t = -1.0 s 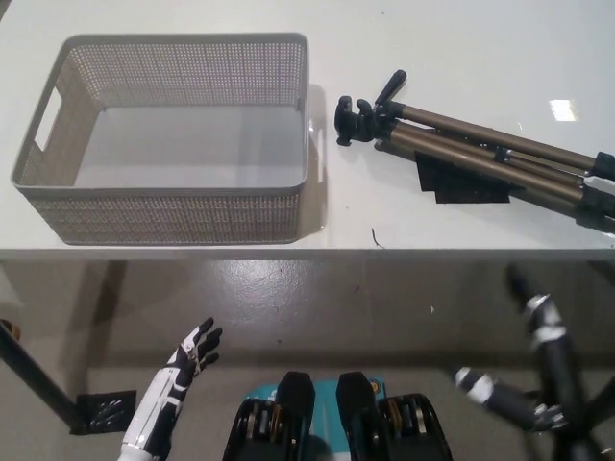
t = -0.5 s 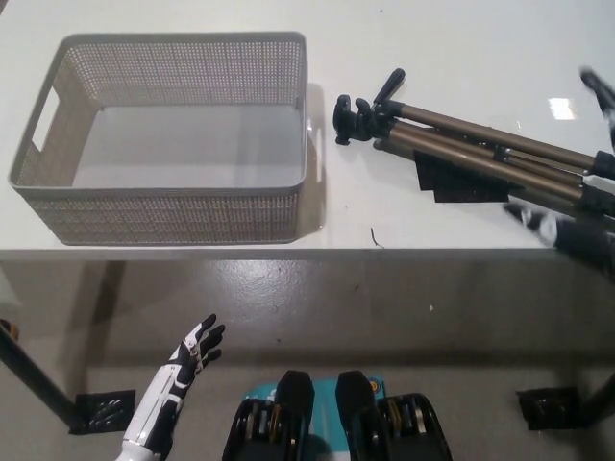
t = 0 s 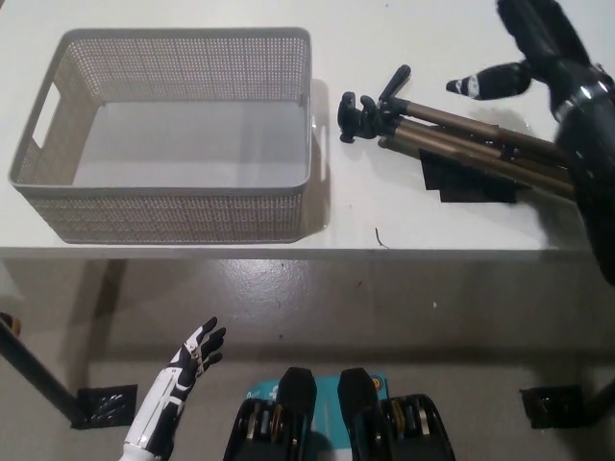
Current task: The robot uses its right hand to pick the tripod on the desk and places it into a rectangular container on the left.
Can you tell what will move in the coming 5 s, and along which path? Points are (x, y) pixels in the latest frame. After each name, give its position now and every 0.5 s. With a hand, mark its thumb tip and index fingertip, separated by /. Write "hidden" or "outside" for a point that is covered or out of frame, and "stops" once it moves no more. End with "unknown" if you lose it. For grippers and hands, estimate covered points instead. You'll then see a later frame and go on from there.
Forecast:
bronze and black folded tripod: (498, 158) (498, 158) (498, 158) (503, 162) (493, 163) (510, 158) (517, 137) (507, 101) (493, 60) (459, 13) (293, 54)
left robot hand: (200, 362)/(215, 318) (200, 367)/(215, 324) (201, 367)/(216, 324) (204, 369)/(220, 326) (204, 376)/(220, 332) (200, 389)/(218, 346) (195, 397)/(214, 355) (193, 399)/(211, 356) (192, 401)/(209, 359) (193, 409)/(210, 367) (197, 412)/(217, 371)
right robot hand: (447, 86)/(485, 0) (447, 166)/(439, 81) (466, 159)/(453, 86) (490, 199)/(471, 133) (476, 197)/(462, 132) (465, 178)/(488, 119) (476, 152)/(505, 87) (473, 111)/(500, 59) (460, 45)/(492, 1) outside (259, 74)/(261, 1)

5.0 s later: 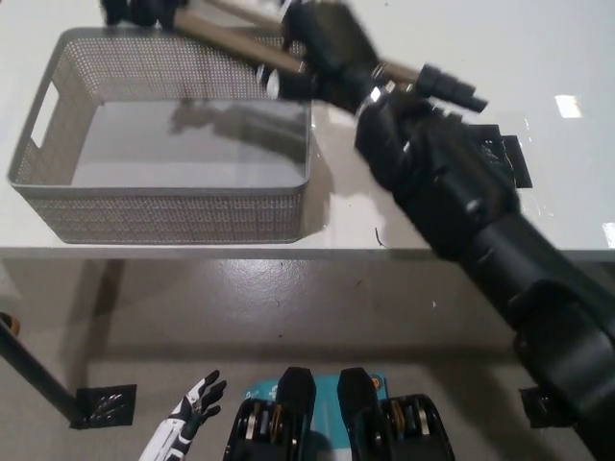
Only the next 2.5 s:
bronze and black folded tripod: (293, 54) (288, 98) (217, 126) stops
left robot hand: (197, 412)/(217, 371) (212, 409)/(236, 369) (229, 402)/(256, 365) (237, 409)/(264, 373) (233, 415)/(258, 378) (229, 395)/(255, 357)
right robot hand: (259, 74)/(261, 1) (252, 122)/(234, 57) outside outside outside outside

